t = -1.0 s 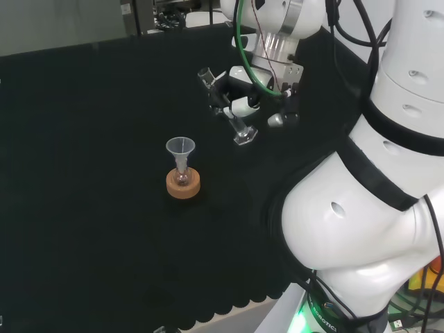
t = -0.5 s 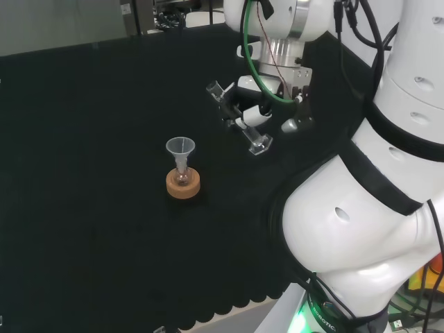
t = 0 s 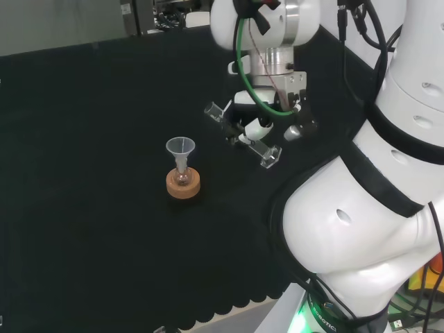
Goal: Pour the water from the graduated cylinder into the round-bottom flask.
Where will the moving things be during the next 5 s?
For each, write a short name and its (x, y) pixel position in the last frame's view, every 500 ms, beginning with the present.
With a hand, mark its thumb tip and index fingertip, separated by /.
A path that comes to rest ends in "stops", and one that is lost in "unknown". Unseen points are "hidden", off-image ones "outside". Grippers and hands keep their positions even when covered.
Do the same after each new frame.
clear graduated cylinder: (241, 134) (239, 139) (238, 143) (237, 144) (236, 144) (233, 145) (232, 144) (231, 140) stops
robot hand: (234, 141)/(227, 133) (233, 147)/(224, 138) (233, 151)/(222, 142) (233, 152)/(221, 144) (233, 152)/(219, 146) (232, 153)/(218, 148) (232, 151)/(217, 147) stops

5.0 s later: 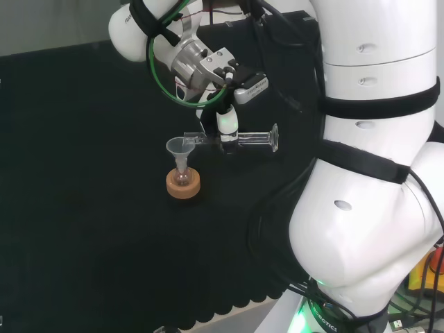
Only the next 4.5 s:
clear graduated cylinder: (231, 138) (231, 137) (232, 136) (232, 134) (232, 133) (231, 133) (231, 132) (230, 131) (233, 127) (233, 117)
robot hand: (230, 148)/(215, 144) (230, 147)/(215, 144) (231, 146)/(216, 144) (231, 144)/(216, 142) (230, 144)/(216, 141) (229, 143)/(215, 141) (229, 143)/(214, 140) (228, 140)/(213, 137) (231, 135)/(216, 131) (231, 123)/(217, 117)

